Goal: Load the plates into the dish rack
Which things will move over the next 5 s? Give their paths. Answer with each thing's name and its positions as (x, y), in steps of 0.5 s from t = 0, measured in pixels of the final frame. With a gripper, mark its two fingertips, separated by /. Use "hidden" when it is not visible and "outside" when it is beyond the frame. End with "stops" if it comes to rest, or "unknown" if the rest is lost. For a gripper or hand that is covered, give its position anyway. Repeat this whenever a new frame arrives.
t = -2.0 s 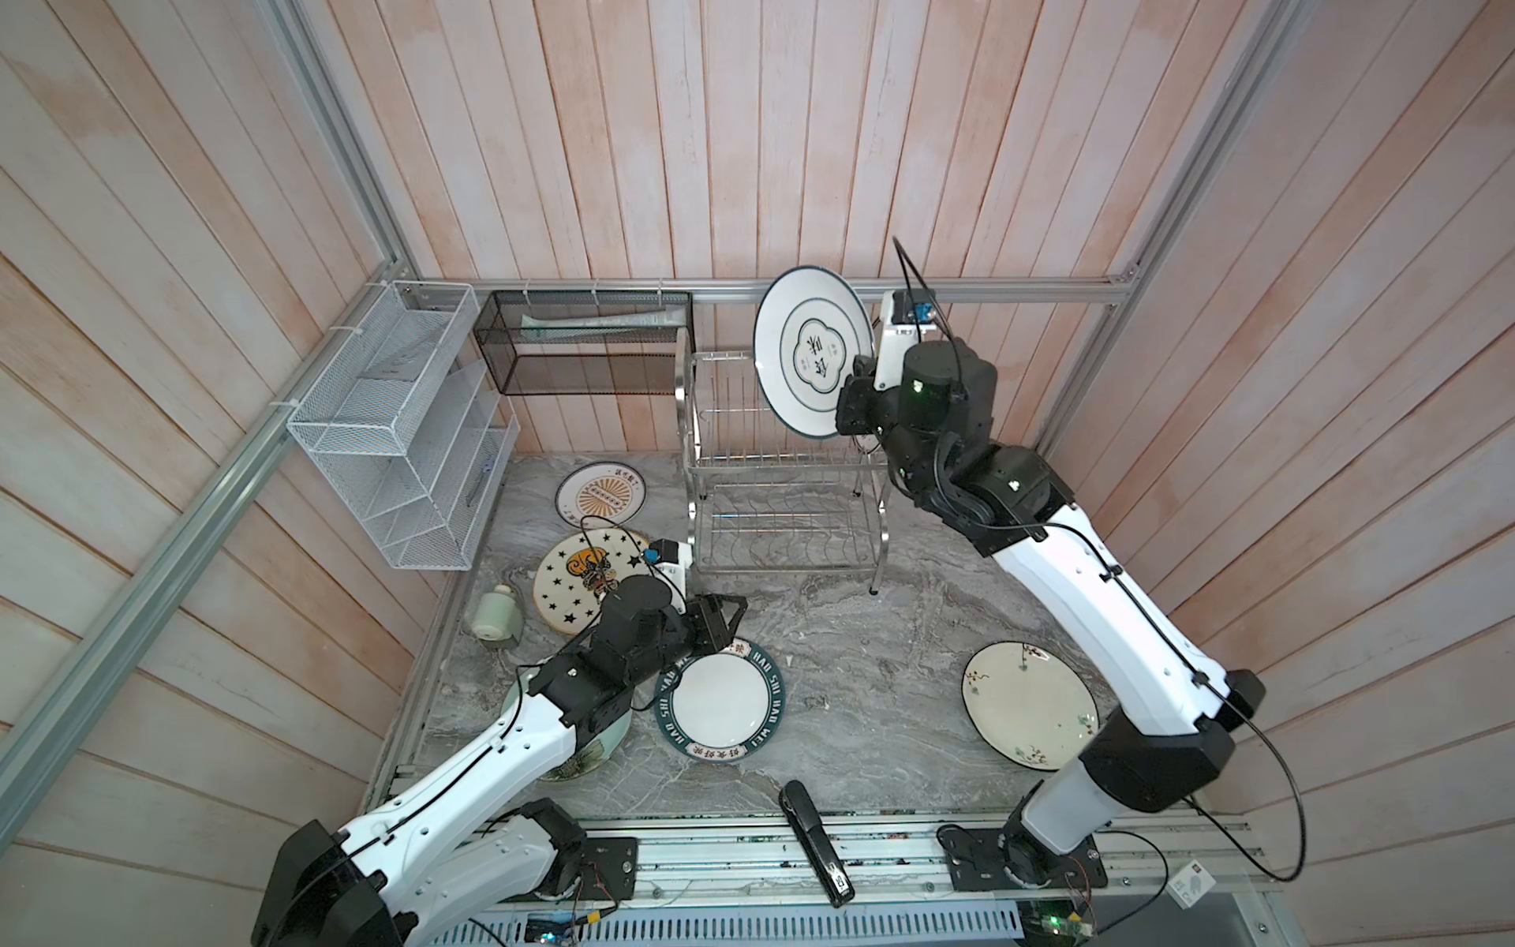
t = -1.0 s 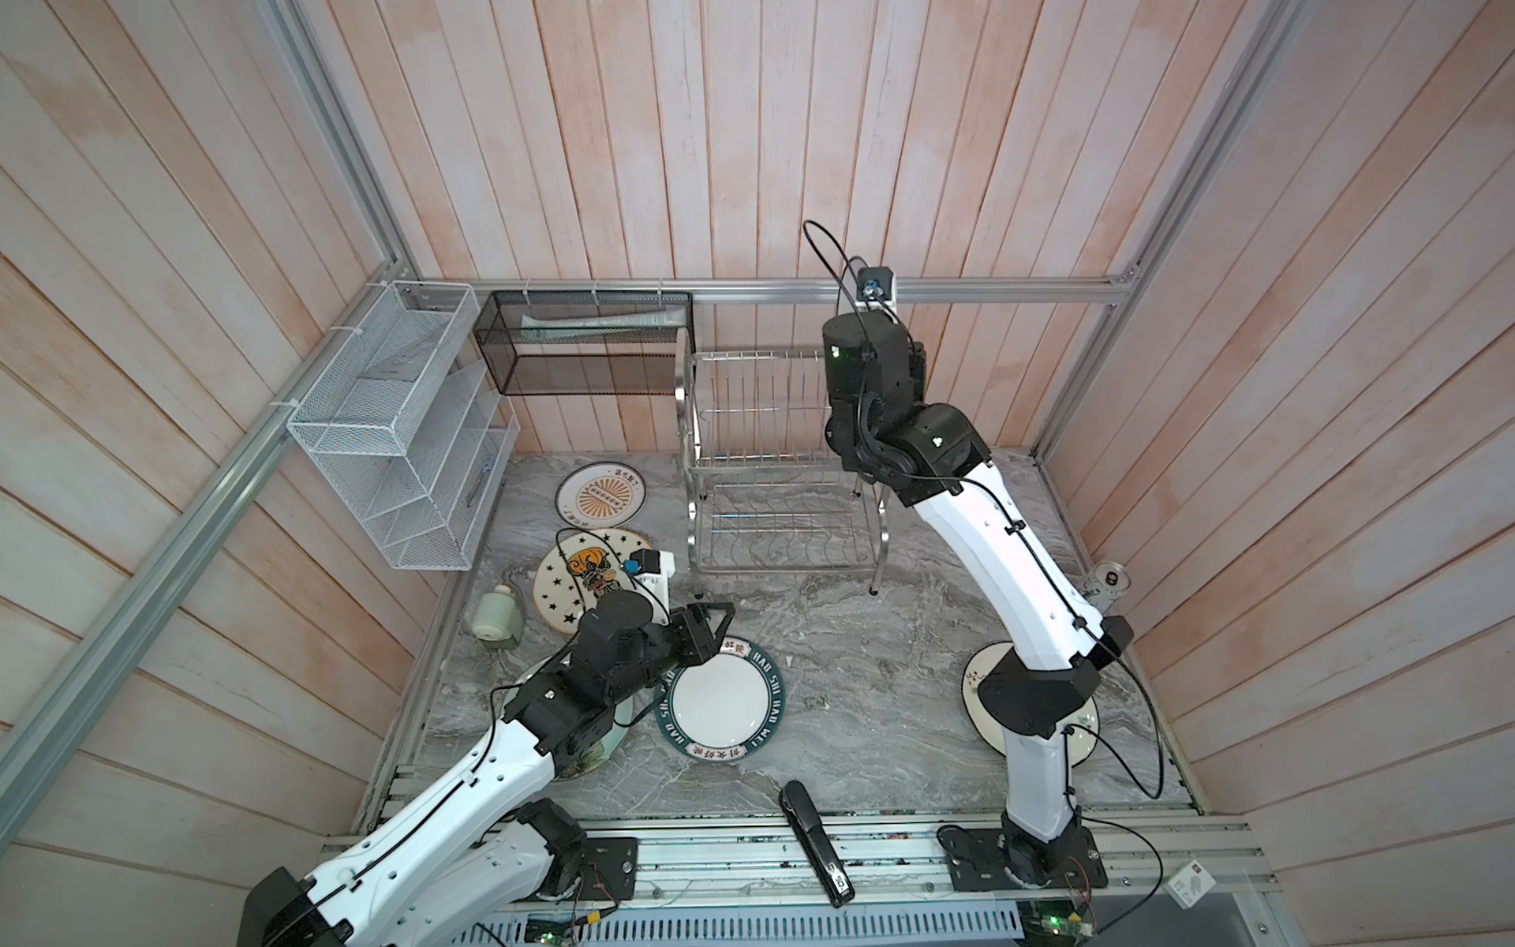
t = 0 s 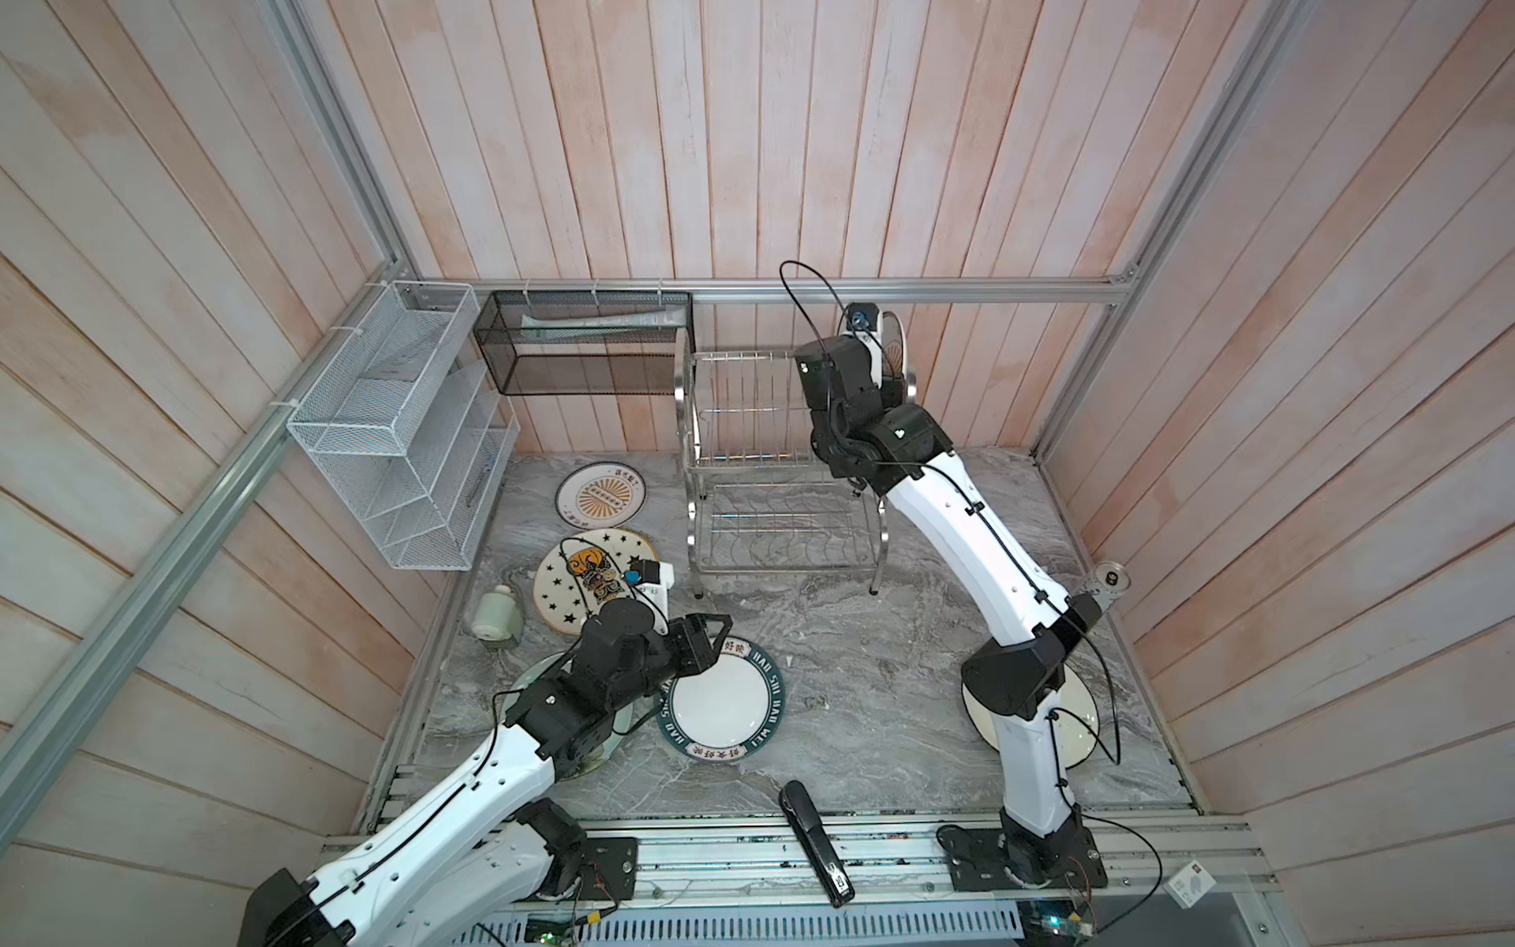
robot's left gripper: (708, 626)/(730, 621) (708, 626)/(730, 621) (706, 626)/(729, 621) (706, 626)/(729, 621) (706, 626)/(729, 621) (706, 626)/(729, 621) (708, 618)/(731, 613) (717, 593)/(742, 588) (678, 677)/(703, 665) (656, 731)/(679, 714) (664, 745)/(683, 729)
robot's right gripper: (873, 379)/(875, 379) (872, 383)/(875, 384) (871, 389)/(873, 389) (859, 400)/(877, 401) (850, 389)/(886, 390) (863, 367)/(905, 368) (897, 394)/(947, 391) (910, 466)/(956, 457) (855, 566)/(888, 553) (824, 623)/(847, 613) (812, 647)/(830, 640)

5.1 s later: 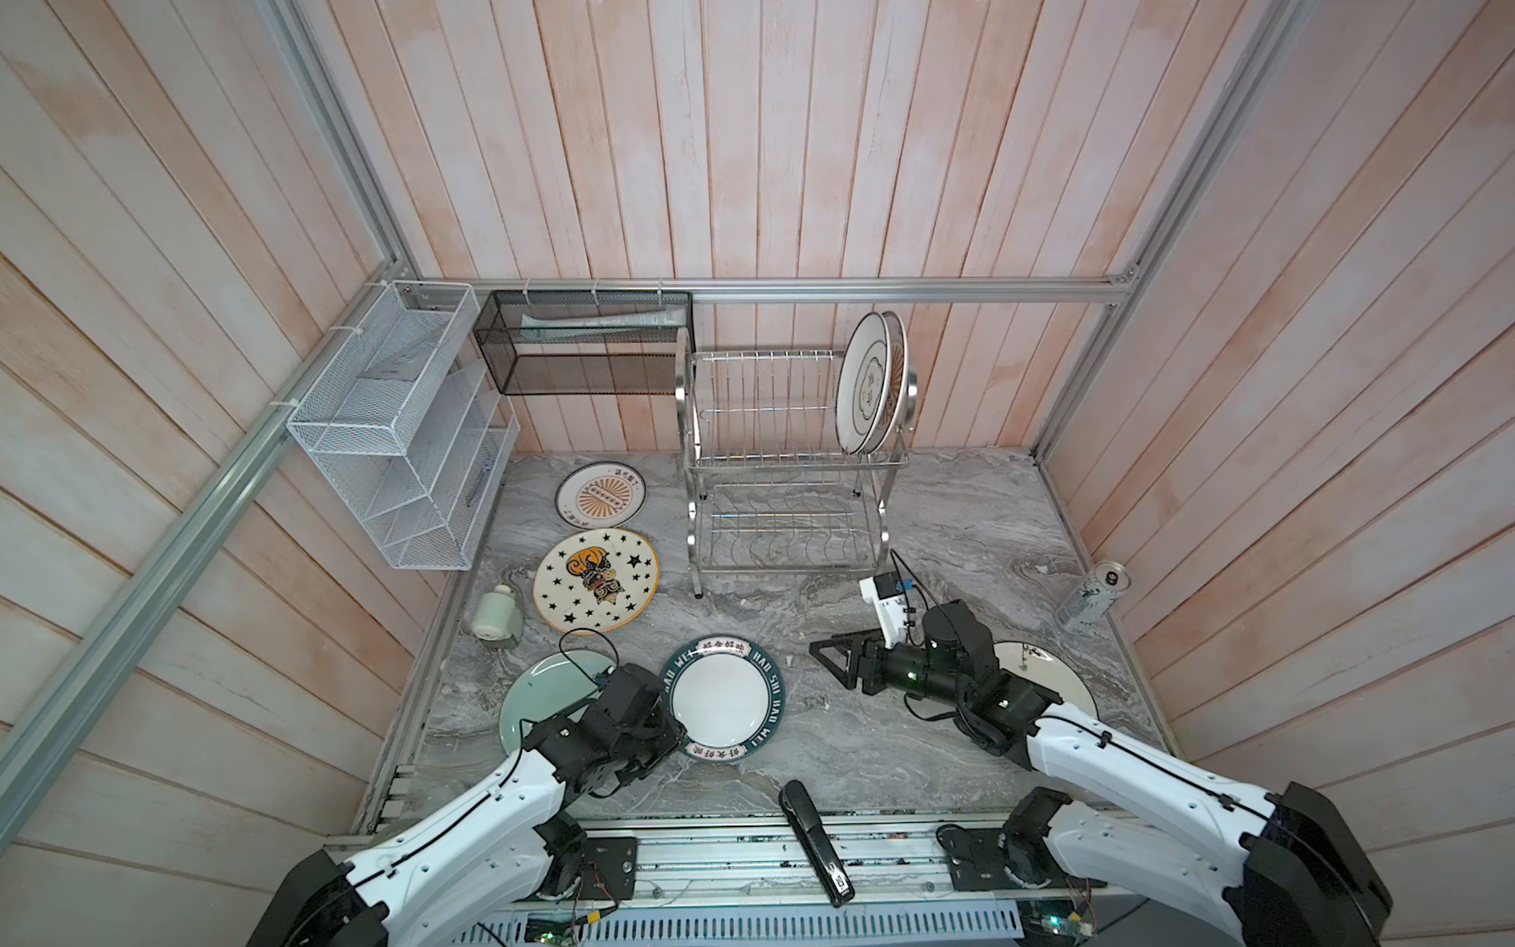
plate with green lettered rim: (720, 698) (720, 698) (723, 692) (732, 677) (747, 655) (762, 637) (770, 621) (774, 616) stops
robot's left gripper: (666, 745)/(684, 730) (674, 739)/(683, 729) (681, 717)/(682, 715) (681, 708)/(682, 707) (699, 675)/(699, 674) (706, 655)/(707, 655) (718, 637)/(719, 636) (720, 633)/(720, 633) (718, 631)/(719, 630) stops
robot's right gripper: (811, 646)/(829, 640) (809, 652)/(824, 648) (806, 656)/(818, 653) (825, 643)/(840, 645) (828, 646)/(843, 650) (819, 641)/(830, 644) (811, 620)/(817, 622) (804, 611)/(808, 611) stops

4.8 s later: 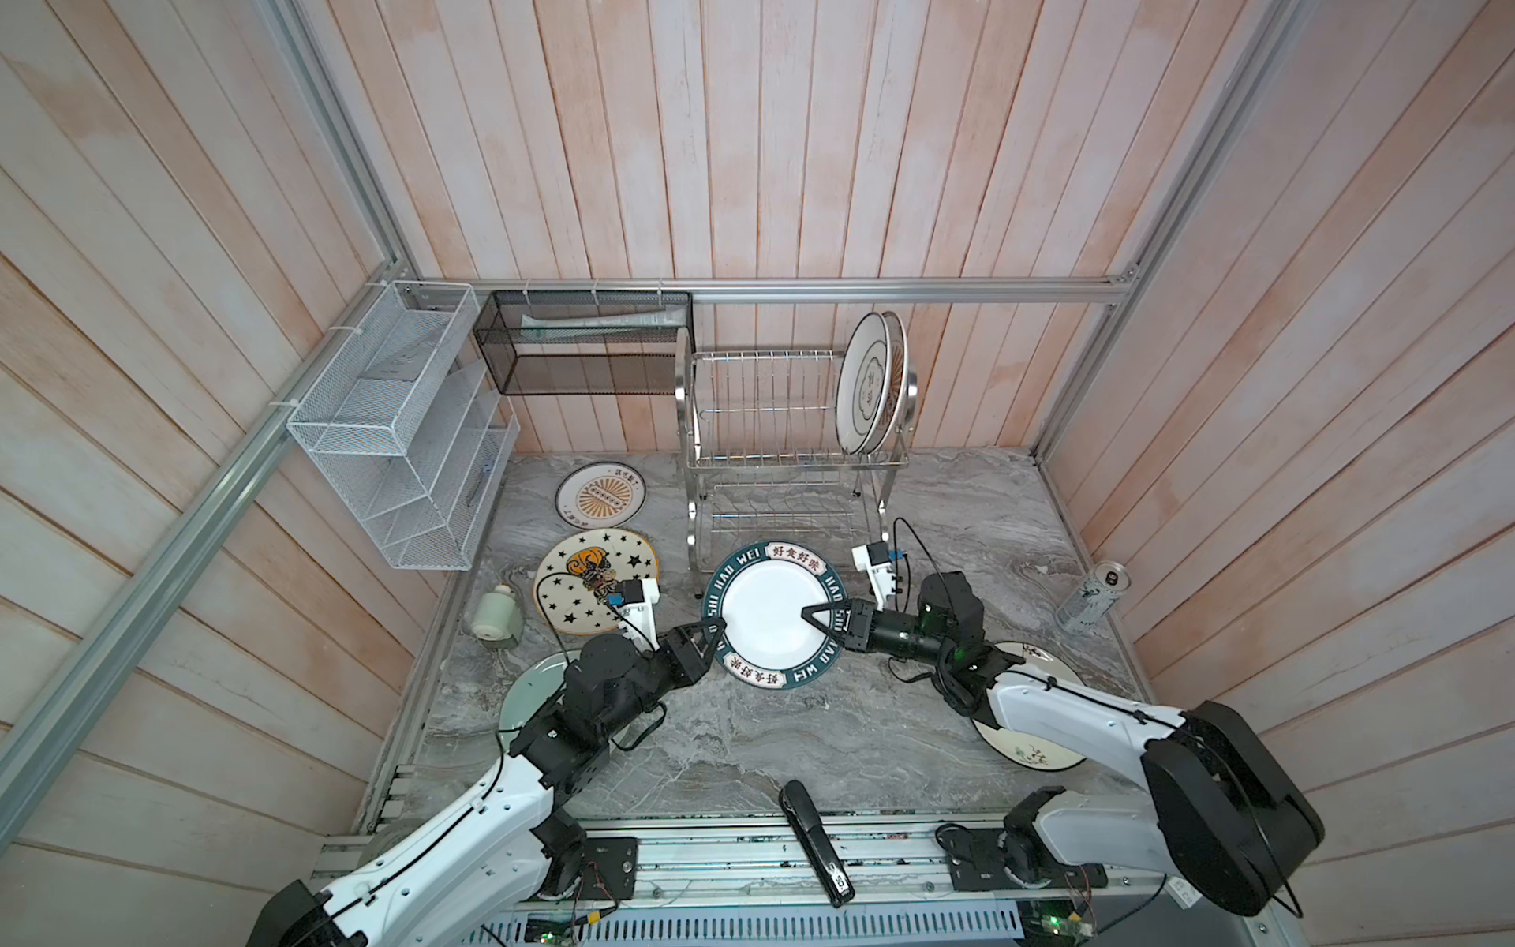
plate with green lettered rim: (774, 616) (781, 601) (777, 555) (797, 438) (806, 378) (807, 353) (807, 355) (819, 355) (822, 372) (830, 377) (843, 381)
robot's right gripper: (804, 612)/(805, 613) (810, 599)/(812, 599) (805, 561)/(807, 560) (837, 450)/(841, 448) (842, 379)/(847, 378) (822, 361)/(828, 362) (824, 360)/(830, 360) (839, 359)/(844, 358) (838, 376)/(843, 376) (841, 381)/(846, 381) (838, 383)/(854, 383)

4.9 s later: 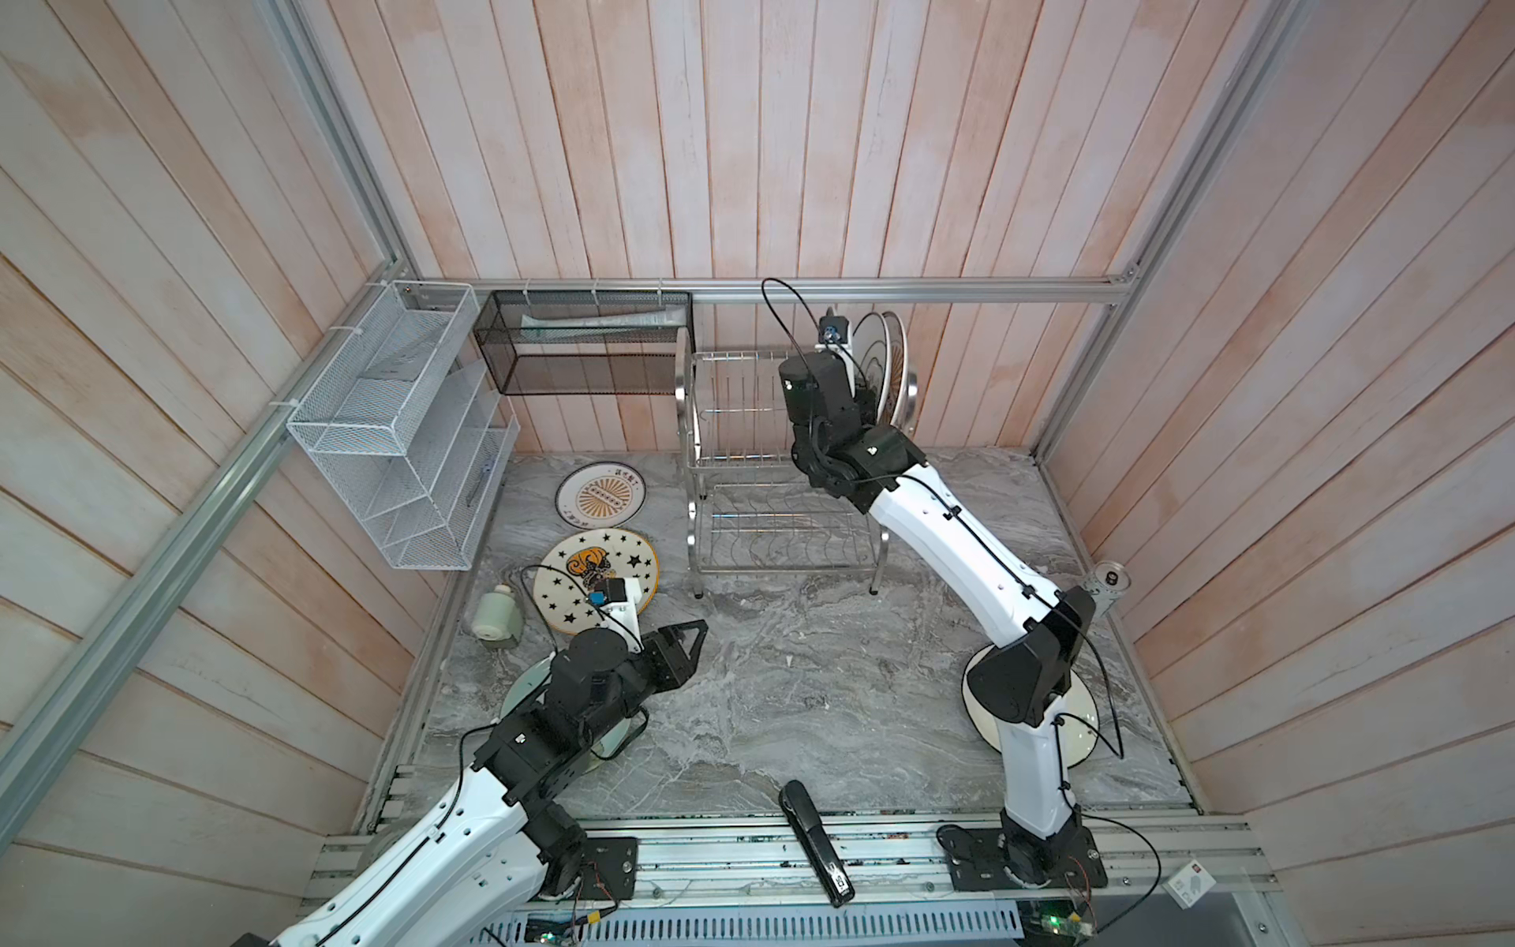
white plate with thin dark rim: (864, 381) (864, 381) hidden (864, 381) (864, 381) (864, 381) (864, 381) (864, 381) (868, 381) (880, 375) (891, 362)
plate with green lettered rim: (843, 381) (844, 383) (845, 384) (845, 384) (845, 384) (845, 384) (845, 384) (845, 384) (849, 384) (865, 378) (877, 364)
white plate with orange pattern: (881, 381) (881, 381) (881, 381) (881, 381) (881, 381) (881, 381) (881, 381) (881, 381) (885, 381) (897, 375) (908, 362)
chrome wire dish rack: (791, 459) (791, 459) (791, 459) (791, 459) (791, 459) (791, 459) (791, 459) (791, 459) (795, 459) (811, 457) (822, 447)
robot's right gripper: (840, 381)/(853, 381) (827, 380)/(859, 380) (827, 343)/(873, 343) (931, 406)/(979, 399) (916, 529)/(950, 525) (890, 571)/(916, 567) (892, 552)/(909, 550) (881, 543)/(897, 542) (879, 540)/(885, 539) (895, 531)/(901, 530) (908, 511)/(913, 511)

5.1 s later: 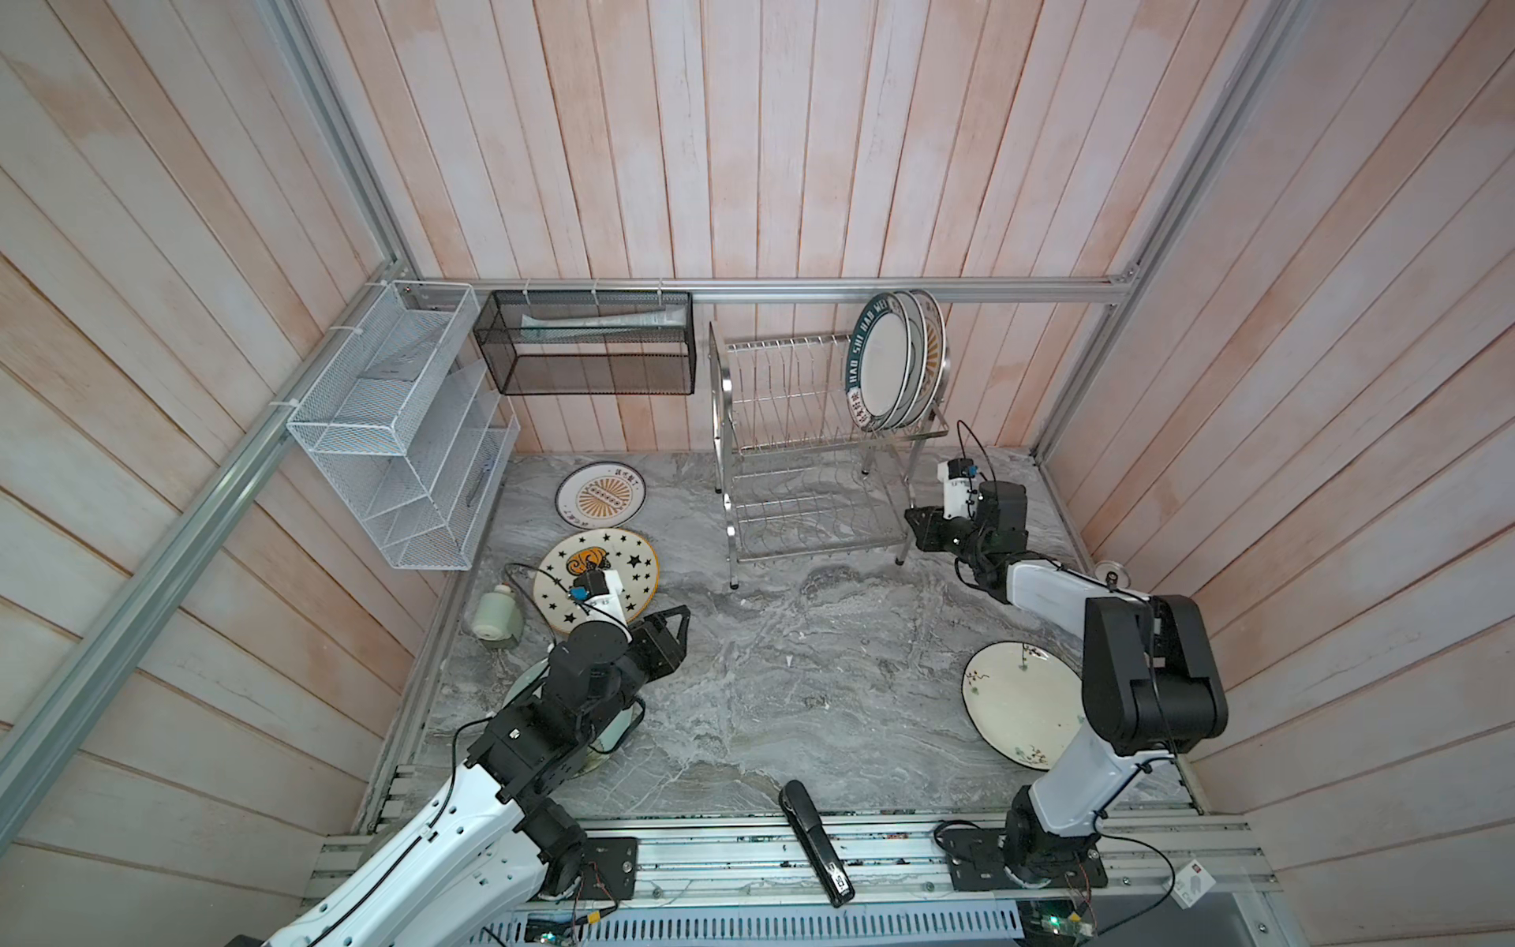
cream floral plate: (1030, 706) (1030, 706) (1030, 706) (1030, 706) (1030, 706) (1030, 706) (1030, 706) (1030, 706) (1030, 706) (1025, 703) (956, 679)
robot's left gripper: (665, 621)/(687, 611) (665, 622)/(686, 612) (666, 620)/(688, 610) (671, 619)/(692, 609) (742, 639)/(764, 632) (878, 654)/(899, 650) (950, 700)/(971, 697) (965, 717)/(983, 711) (975, 705)/(983, 701) (970, 695)/(971, 695) (906, 672)/(907, 671)
robot's right gripper: (908, 510)/(914, 510) (905, 509)/(910, 508) (903, 509)/(918, 508) (943, 539)/(964, 542) (972, 586)/(996, 596) (986, 593)/(1009, 606) (1009, 591)/(1031, 607) stops

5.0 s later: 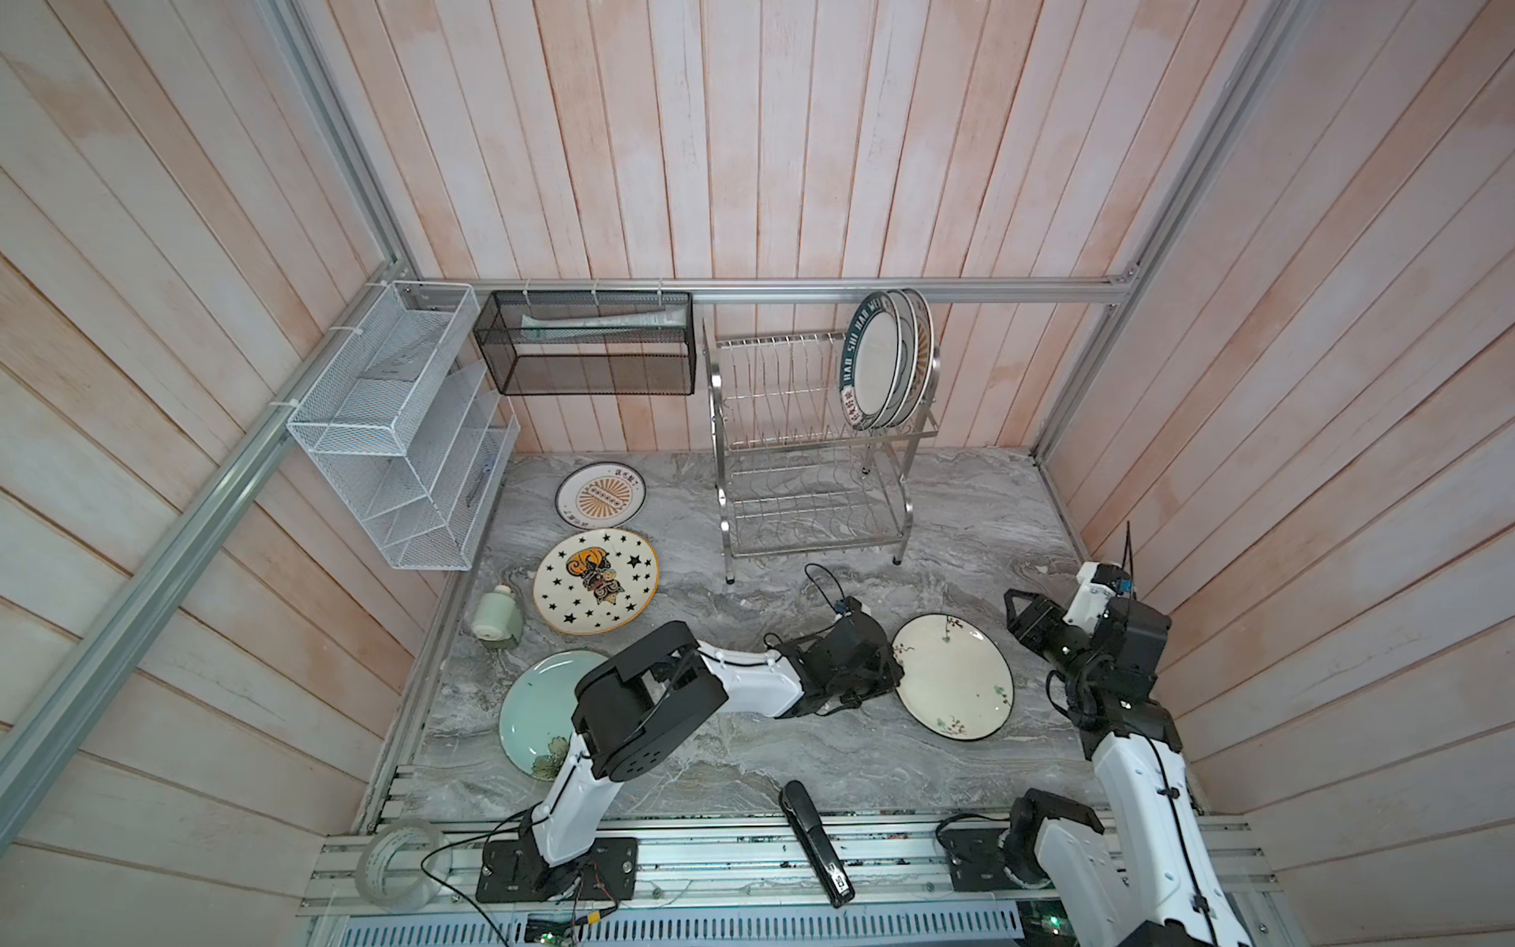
cream floral plate: (952, 677) (882, 668) (828, 631) (791, 614) (779, 616) (776, 613) (774, 611) (772, 607) (777, 607) (804, 602) (829, 592)
robot's left gripper: (901, 672)/(902, 671) (823, 668)/(824, 668) (781, 629)/(781, 629) (728, 613)/(729, 613) (725, 620)/(726, 620) (723, 619)/(724, 619) stops
robot's right gripper: (1008, 592)/(1029, 605) (1004, 589)/(1023, 601) (980, 585)/(996, 593) (897, 598)/(910, 597) (846, 610)/(857, 609) (832, 609)/(840, 609) (823, 604)/(827, 604) (819, 600)/(820, 601) (819, 602)/(821, 603) (845, 597)/(846, 598) (883, 588)/(885, 588)

